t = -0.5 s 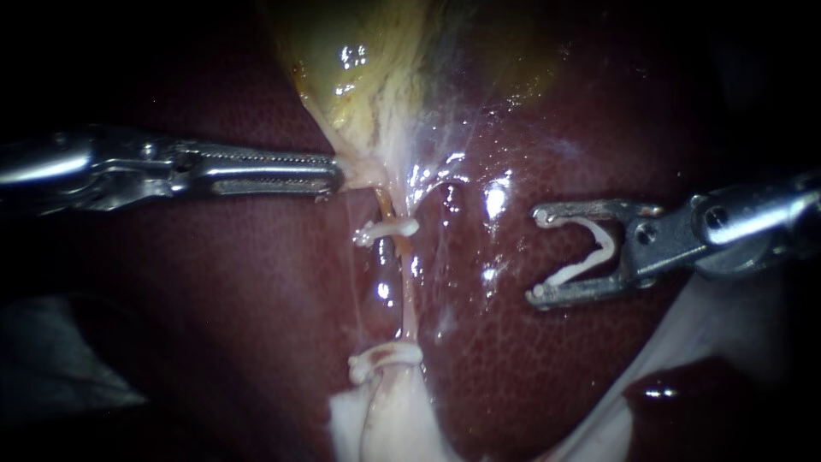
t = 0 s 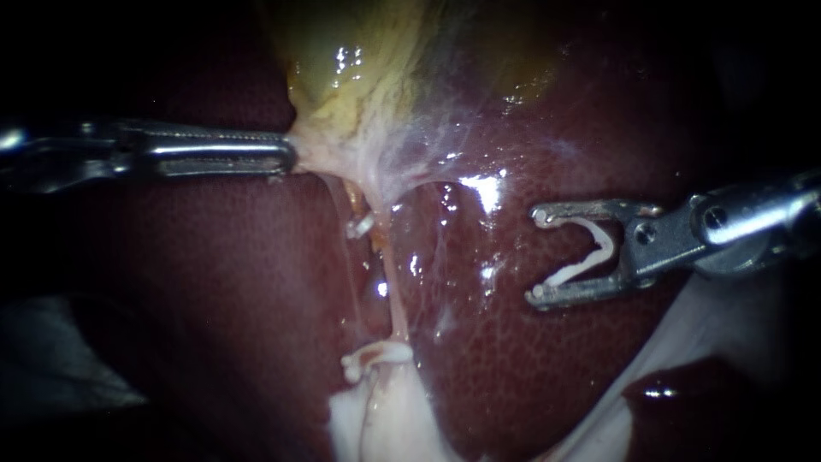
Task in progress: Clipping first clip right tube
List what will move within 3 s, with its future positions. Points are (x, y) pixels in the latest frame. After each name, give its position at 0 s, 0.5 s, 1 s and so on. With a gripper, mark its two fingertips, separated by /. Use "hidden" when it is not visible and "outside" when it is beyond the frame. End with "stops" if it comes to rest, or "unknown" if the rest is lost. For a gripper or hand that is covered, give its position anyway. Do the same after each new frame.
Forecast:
white surgical clip: (580, 249) (521, 266) (462, 284) (409, 302) (387, 322) (381, 333) (375, 344)
left gripper: (295, 146)/(294, 164) (288, 143)/(287, 161) (281, 139)/(280, 158) stops
right gripper: (535, 216)/(531, 298) (478, 237)/(473, 312) (420, 259)/(415, 326) (369, 281)/(362, 343) (346, 305)/(337, 364) (338, 328)/(335, 365) (330, 350)/(332, 367)

